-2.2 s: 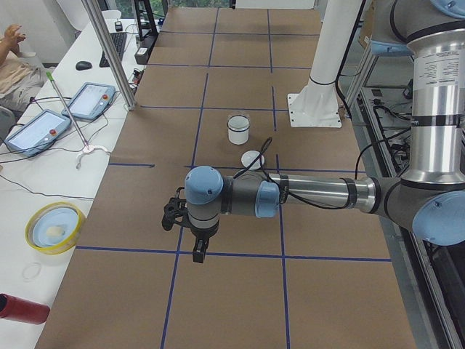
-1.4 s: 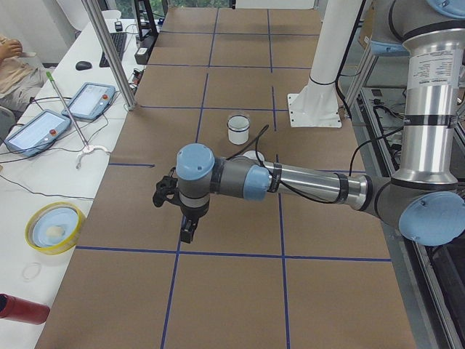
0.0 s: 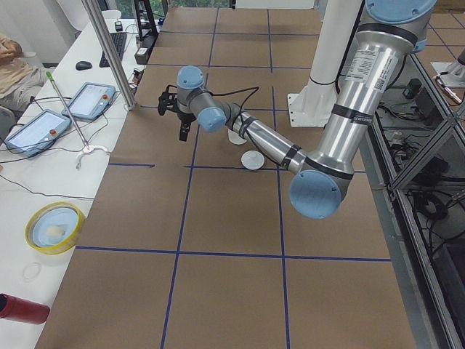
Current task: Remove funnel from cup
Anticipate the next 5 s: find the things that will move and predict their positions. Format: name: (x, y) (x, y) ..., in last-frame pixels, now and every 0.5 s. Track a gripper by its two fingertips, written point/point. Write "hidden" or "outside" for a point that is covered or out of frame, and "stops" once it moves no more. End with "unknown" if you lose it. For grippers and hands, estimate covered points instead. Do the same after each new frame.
clear glass funnel: hidden hidden (238, 121) (238, 120) (238, 120) (234, 116) (221, 105) (208, 98) (192, 116) (175, 135) (170, 142)
robot's left gripper: (185, 140)/(190, 122) (220, 117)/(220, 101) (235, 119)/(234, 105) (238, 121)/(237, 109) (238, 115)/(237, 113) (239, 109)/(239, 108) (231, 95)/(231, 94) (200, 86)/(199, 86) (171, 104)/(171, 103) (165, 129)/(165, 128) (165, 134)/(163, 131)

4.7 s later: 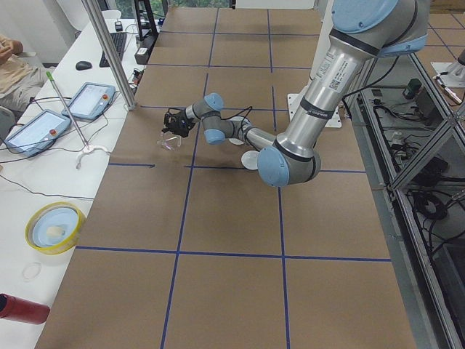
robot's left gripper: (165, 132)/(164, 131) (167, 135)/(161, 127) (179, 124)/(170, 107) (202, 120)/(198, 102) (230, 142)/(228, 124) (249, 155)/(247, 139) (248, 162)/(246, 148) (250, 161)/(249, 147) (252, 162)/(251, 148) stops

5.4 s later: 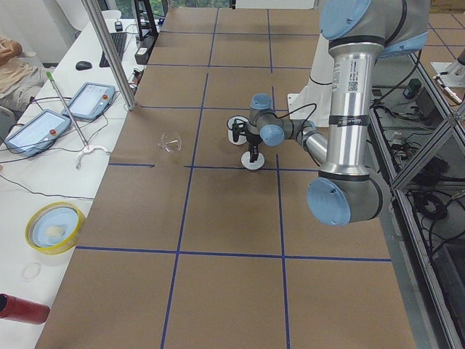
white round lid: (253, 160) (254, 159) (254, 157) (254, 152) (249, 135) (238, 114) (235, 117) (234, 119) (236, 120) stops
robot's left gripper: (252, 162)/(251, 152) (253, 160)/(252, 151) (253, 158)/(253, 153) (256, 152)/(255, 147) (250, 134)/(249, 128) (238, 113)/(237, 108) (233, 114)/(232, 109) (234, 117)/(233, 113) (237, 117)/(236, 113) (239, 119)/(238, 115) (239, 120)/(238, 116)

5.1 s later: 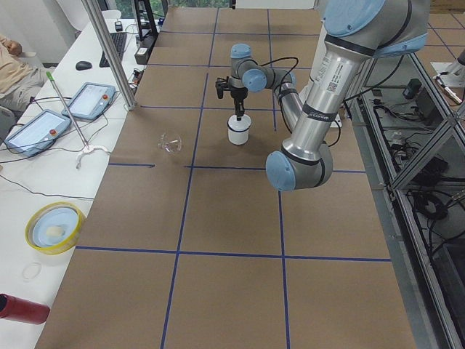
robot's left gripper: (239, 121)/(238, 116) (240, 120)/(239, 115) (240, 120)/(239, 116) (240, 121)/(239, 115) (239, 121)/(238, 110) (217, 133)/(222, 118) (191, 189)/(200, 169) (203, 252)/(213, 228) (207, 259)/(217, 234) stops

